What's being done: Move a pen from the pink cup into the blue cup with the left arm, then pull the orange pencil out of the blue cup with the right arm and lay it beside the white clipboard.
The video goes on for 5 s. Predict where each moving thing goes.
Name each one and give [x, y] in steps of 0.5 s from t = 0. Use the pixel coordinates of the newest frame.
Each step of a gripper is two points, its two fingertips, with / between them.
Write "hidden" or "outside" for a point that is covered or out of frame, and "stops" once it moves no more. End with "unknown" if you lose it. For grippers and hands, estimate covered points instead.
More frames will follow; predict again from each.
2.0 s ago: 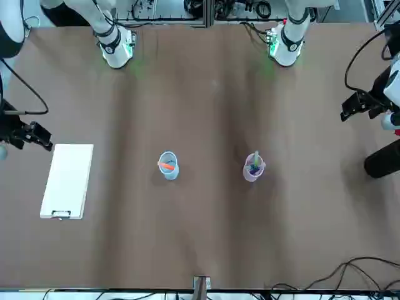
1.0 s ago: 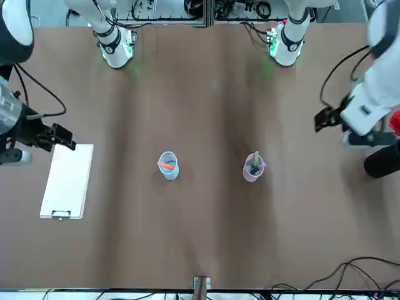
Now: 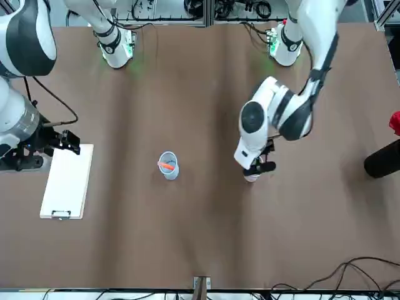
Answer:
blue pen: hidden hidden hidden hidden hidden hidden hidden hidden [211, 144] [184, 146] [171, 149]
left gripper: [79, 154]/[79, 141] [76, 153]/[77, 140] [74, 151]/[75, 138] [72, 150]/[73, 137] [71, 150]/[72, 137] stops
right gripper: [246, 169]/[267, 166] [245, 170]/[261, 167] [245, 170]/[257, 167] [245, 169]/[254, 167] [247, 168]/[251, 167] [247, 168]/[251, 167] [247, 166]/[250, 165] [237, 159]/[240, 158] [213, 144]/[217, 144] [182, 142]/[186, 142] [171, 146]/[175, 146]

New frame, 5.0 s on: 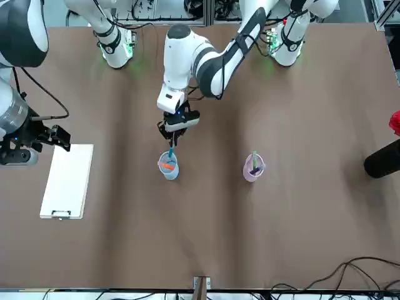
blue pen: [171, 149] [174, 157] [169, 162] stops
left gripper: [69, 151]/[71, 137] [69, 151]/[71, 137] [69, 150]/[71, 136] [80, 146]/[79, 133] [107, 154]/[104, 142] [143, 169]/[141, 159] [157, 171]/[155, 161] [164, 171]/[162, 162] [165, 169]/[163, 161] [165, 168]/[163, 159] [164, 166]/[162, 157]
right gripper: [171, 146]/[175, 146] [175, 152]/[180, 151] [171, 156]/[189, 152] [197, 161]/[220, 155] [235, 160]/[261, 154] [276, 154]/[304, 151] [318, 139]/[346, 138] [334, 127]/[361, 128] [336, 124]/[363, 125] [334, 124]/[361, 124] [332, 124]/[359, 124]

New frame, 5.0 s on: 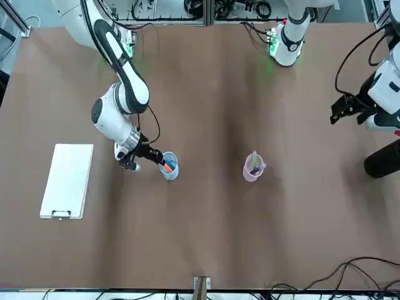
orange pencil: [166, 166] [166, 166] [165, 166] [165, 166] [165, 166] [166, 166] [168, 166] [160, 167] [148, 165] [127, 157] [106, 149]
left gripper: [164, 166]/[162, 157] [164, 165]/[162, 157] [162, 165]/[161, 159] [162, 164]/[162, 161] [161, 164]/[162, 161] [161, 164]/[162, 161] [162, 164]/[162, 161] [153, 165]/[153, 161] [139, 164]/[140, 160] [118, 157]/[119, 153] [99, 150]/[99, 147]

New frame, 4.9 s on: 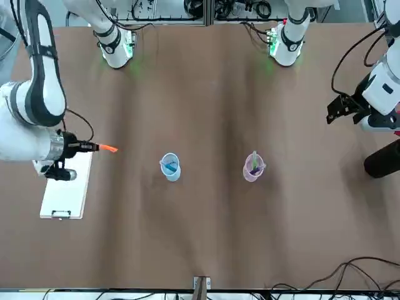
orange pencil: [106, 148] [104, 152] [103, 168] [104, 171] [104, 174] [101, 175] [97, 175] stops
left gripper: [99, 149]/[99, 146] [100, 155]/[99, 152] [102, 171]/[100, 168] [103, 179]/[101, 176] [104, 186]/[102, 185] [102, 190]/[96, 189] [93, 200]/[90, 195] [73, 189]/[72, 180] [48, 161]/[47, 148] [49, 133]/[48, 118] [53, 128]/[52, 114]

